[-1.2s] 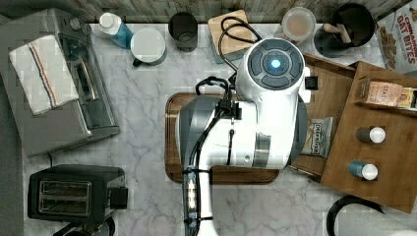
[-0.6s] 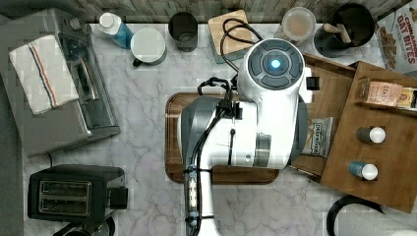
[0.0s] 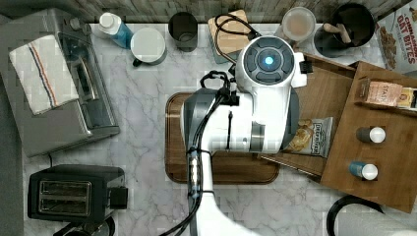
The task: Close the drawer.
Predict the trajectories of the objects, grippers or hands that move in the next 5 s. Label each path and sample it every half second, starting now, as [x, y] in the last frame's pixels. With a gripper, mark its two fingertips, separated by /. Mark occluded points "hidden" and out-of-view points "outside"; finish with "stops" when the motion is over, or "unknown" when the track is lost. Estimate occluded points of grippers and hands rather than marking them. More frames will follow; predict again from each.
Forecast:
wooden drawer with black handle: [309, 115] [309, 115] [309, 115] [309, 115] [309, 115] [309, 115] [309, 115] [314, 116] [329, 121] [353, 128] [370, 134]
bag of potato chips: [303, 136] [303, 136] [303, 136] [303, 136] [303, 136] [303, 136] [303, 136] [309, 138] [323, 143] [341, 148] hidden
gripper: [254, 90]/[249, 86] [248, 96]/[243, 93] [252, 93]/[247, 91] [249, 85]/[244, 82] [245, 87]/[240, 85] [245, 95]/[240, 92] [247, 95]/[242, 93] [257, 99]/[252, 97] [273, 103]/[269, 102] [297, 110]/[292, 109] [318, 117]/[314, 116]

